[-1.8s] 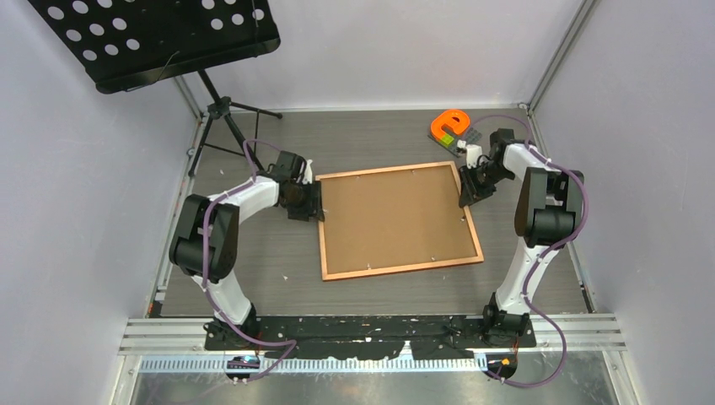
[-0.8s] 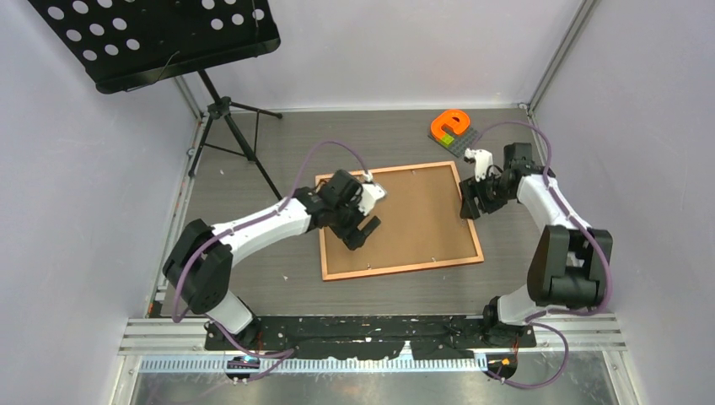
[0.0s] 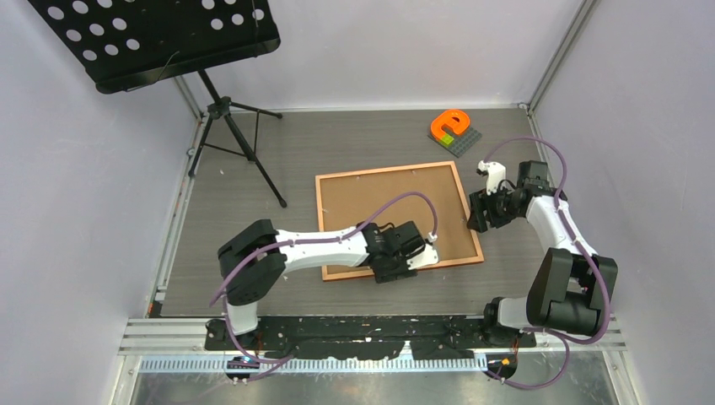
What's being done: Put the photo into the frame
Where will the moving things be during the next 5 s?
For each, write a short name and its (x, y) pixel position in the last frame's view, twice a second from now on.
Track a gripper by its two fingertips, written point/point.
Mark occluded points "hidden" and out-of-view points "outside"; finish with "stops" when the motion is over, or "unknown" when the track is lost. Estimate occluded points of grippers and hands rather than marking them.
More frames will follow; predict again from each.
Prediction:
robot's right gripper: (468, 226)/(485, 218) (469, 225)/(485, 218) (470, 227)/(486, 221) (471, 228)/(487, 222) (470, 240)/(487, 227) (466, 265)/(481, 240) (457, 274)/(467, 244) (458, 264)/(469, 236) (462, 276)/(469, 248) (462, 272)/(470, 245) (458, 265)/(468, 239)

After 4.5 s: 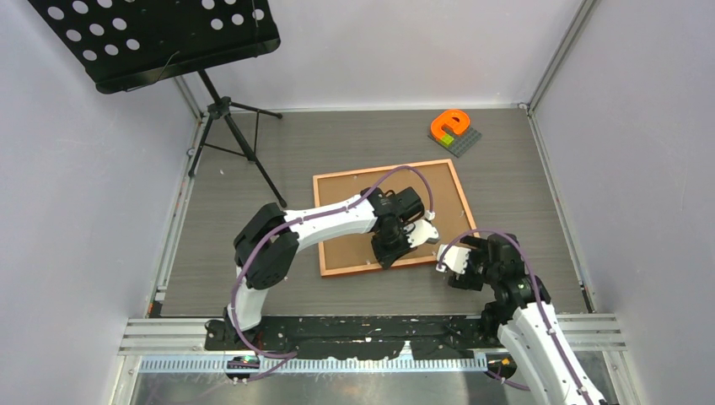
wooden picture frame with photo: (391, 216) (392, 218) (394, 213) (397, 207) (396, 200) (396, 190) (401, 178) (407, 168) (415, 157) (430, 147) (437, 142)
robot's left gripper: (387, 267)/(388, 267) (390, 269)/(391, 269) (391, 262)/(392, 264) (388, 236)/(398, 261) (378, 189)/(390, 225) (376, 180)/(383, 219) (363, 157)/(376, 197) (345, 150)/(366, 185) (335, 162)/(358, 195) stops
robot's right gripper: (461, 273)/(469, 245) (458, 264)/(467, 238) (461, 251)/(466, 237) (464, 241)/(469, 229) (463, 236)/(467, 223) (460, 225)/(465, 214) (458, 213)/(463, 204) (455, 196)/(461, 188) (454, 180)/(461, 175) (470, 161)/(477, 158) (479, 147)/(486, 146)

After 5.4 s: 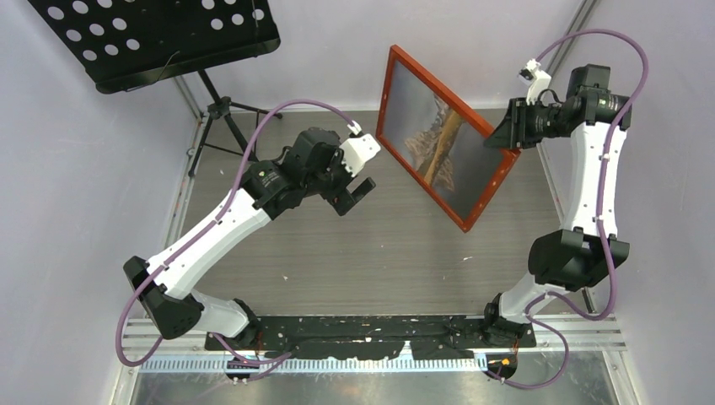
wooden picture frame with photo: (442, 138) (439, 149) (436, 160) (432, 170) (426, 179) (421, 187) (417, 192) (415, 192) (408, 192) (401, 192) (396, 192)
robot's left gripper: (334, 166)/(357, 196) (334, 168)/(357, 198) (335, 169)/(358, 199) (338, 172)/(361, 202) (339, 174)/(362, 203) (337, 177)/(359, 206) (335, 178)/(357, 205) (334, 177)/(358, 204) (326, 177)/(351, 200) (313, 174)/(341, 193) (313, 176)/(341, 193)
robot's right gripper: (486, 143)/(492, 143) (494, 143)/(499, 143) (496, 160)/(501, 161) (483, 188)/(485, 190) (473, 209)/(474, 211) (470, 213)/(471, 216) (469, 215)/(470, 217) (465, 217)/(467, 220) (458, 218)/(461, 221) (452, 219)/(456, 222) (442, 221)/(448, 225)

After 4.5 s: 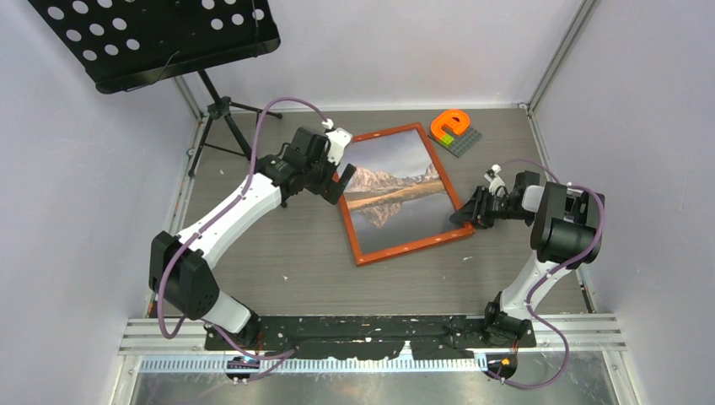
wooden picture frame with photo: (401, 192) (396, 192) (393, 191) (391, 193) stops
robot's left gripper: (313, 174)/(341, 193) (313, 175)/(341, 193) (312, 175)/(340, 192) (312, 175)/(340, 192) (308, 174)/(336, 190) (287, 185)/(316, 197) (257, 188)/(288, 196) (242, 187)/(275, 195) (240, 182)/(274, 188) (244, 190)/(277, 196) (241, 189)/(275, 194)
robot's right gripper: (451, 219)/(455, 222) (442, 221)/(448, 225) (437, 220)/(450, 225) (440, 222)/(455, 225) (438, 230)/(455, 229) (442, 234)/(457, 229) (457, 212)/(484, 199) (475, 195)/(508, 188) (482, 190)/(517, 184) (486, 190)/(522, 184) (488, 193)/(524, 186)

